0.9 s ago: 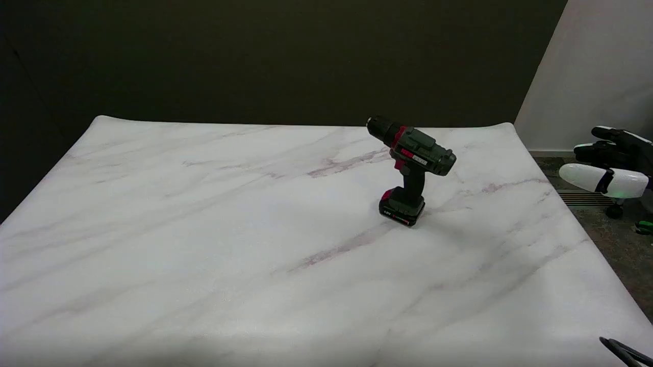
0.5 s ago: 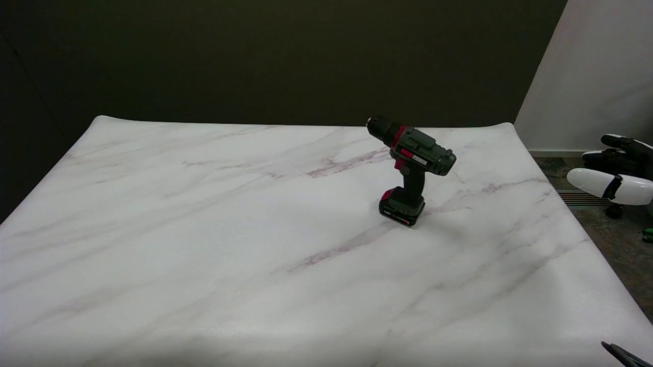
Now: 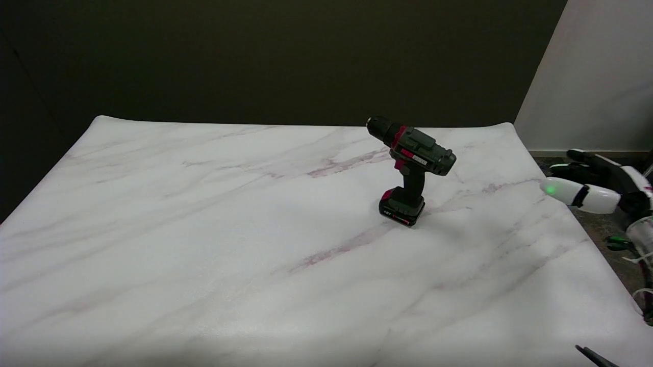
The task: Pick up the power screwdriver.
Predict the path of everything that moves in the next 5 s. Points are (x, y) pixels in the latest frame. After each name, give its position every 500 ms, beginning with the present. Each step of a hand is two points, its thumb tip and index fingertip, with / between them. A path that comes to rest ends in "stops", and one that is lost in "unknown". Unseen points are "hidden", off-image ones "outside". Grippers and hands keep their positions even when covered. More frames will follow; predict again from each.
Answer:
black and white robot hand: (542, 185)/(567, 153) (486, 185)/(506, 155) (445, 185)/(460, 155) (420, 184)/(438, 154) (402, 179)/(423, 152) (390, 178)/(413, 153) (385, 181)/(408, 155) (384, 182)/(406, 157) (380, 180)/(400, 159) (376, 176)/(392, 162) (375, 175)/(388, 163)

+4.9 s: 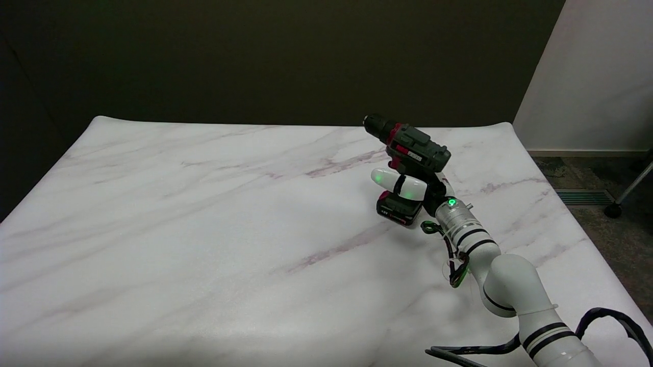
dark green and red power screwdriver: (406, 167) (407, 167) (411, 167) (413, 168) (415, 168) (417, 168) (419, 166) (420, 161) (421, 157) (418, 150) (403, 136)
black and white robot hand: (373, 175)/(389, 163) (380, 172)/(383, 162) (388, 172)/(388, 159) (389, 171)/(393, 161) (391, 171)/(395, 161) (394, 171)/(397, 161) (396, 169)/(399, 160) (396, 165)/(400, 155) (397, 160)/(400, 151) (394, 153)/(397, 143) (377, 138)/(380, 127)

